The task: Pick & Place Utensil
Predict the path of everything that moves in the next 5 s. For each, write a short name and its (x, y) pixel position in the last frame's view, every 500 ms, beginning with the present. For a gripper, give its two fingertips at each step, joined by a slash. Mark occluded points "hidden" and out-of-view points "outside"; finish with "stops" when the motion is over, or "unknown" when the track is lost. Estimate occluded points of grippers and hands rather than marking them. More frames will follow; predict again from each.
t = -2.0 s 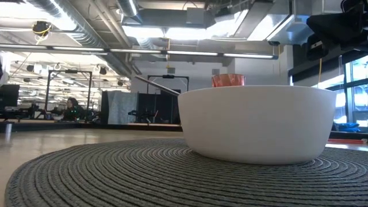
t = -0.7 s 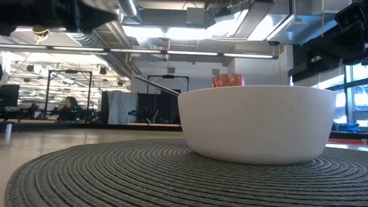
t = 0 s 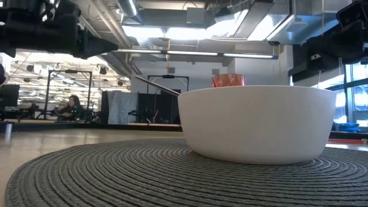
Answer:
red drinking straw: (321, 140) (321, 140) (321, 140) (321, 140) (321, 140) (321, 140) (322, 139) (323, 118) (281, 64) (230, 7) (227, 29)
robot's left gripper: (118, 46)/(118, 46) (118, 37)/(118, 37) (118, 40)/(118, 40) (118, 40)/(118, 40) (117, 45)/(117, 45) stops
robot's right gripper: (310, 47)/(308, 48) (295, 37)/(295, 37) (286, 57)/(286, 57) (278, 95)/(276, 96) (276, 130)/(271, 128) (280, 147)/(275, 145) (280, 153)/(280, 153) (280, 126)/(279, 126) (241, 57)/(241, 57) outside (224, 9)/(224, 9)

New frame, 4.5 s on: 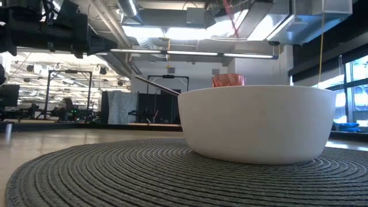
red drinking straw: (227, 3) (227, 31) (228, 59) (224, 76) (222, 81) (227, 81) (237, 83) (241, 84) (241, 84) (244, 84) (266, 68)
red translucent cup: (228, 104) (228, 104) (228, 104) (228, 104) (228, 104) (228, 104) (228, 104) (228, 104) (228, 104) (231, 104) (254, 89)
robot's right gripper: outside (225, 12)/(225, 12) (226, 44)/(226, 44) (219, 65)/(219, 65) (218, 57)/(218, 59) (219, 50)/(220, 53) (230, 23)/(230, 26) (235, 45)/(232, 46) (230, 76)/(227, 75) (232, 83)/(230, 82) (237, 73)/(236, 73)

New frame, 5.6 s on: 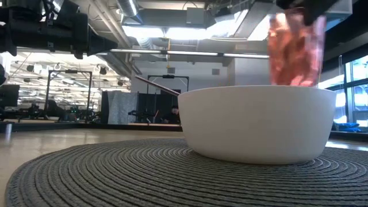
red drinking straw: (306, 37) (333, 52) (340, 63) stops
red translucent cup: (296, 60) (322, 75) (327, 87) (326, 86) stops
robot's left gripper: (117, 45)/(117, 45) (117, 45)/(117, 45) (117, 45)/(117, 45) (117, 45)/(117, 45) (117, 46)/(117, 45) (118, 49)/(118, 49) (118, 49)/(118, 49) (118, 49)/(118, 49) (118, 50)/(118, 50) (112, 38)/(112, 38) (96, 41)/(96, 41)
robot's right gripper: (304, 26)/(302, 27) (349, 44)/(347, 45) (352, 45)/(349, 46) (360, 7)/(334, 22) outside outside outside (277, 36)/(277, 36) (275, 56)/(275, 56) (281, 49)/(281, 49) (290, 49)/(290, 49)

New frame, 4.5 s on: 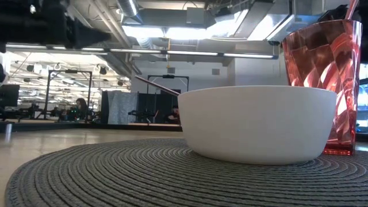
robot's left gripper: (112, 38)/(112, 38) (96, 41)/(96, 41) (100, 54)/(100, 54) (101, 53)/(101, 53) (101, 56)/(101, 56) stops
robot's right gripper: (281, 49)/(281, 49) (290, 49)/(290, 49) (289, 56)/(289, 56) (286, 61)/(286, 61) stops

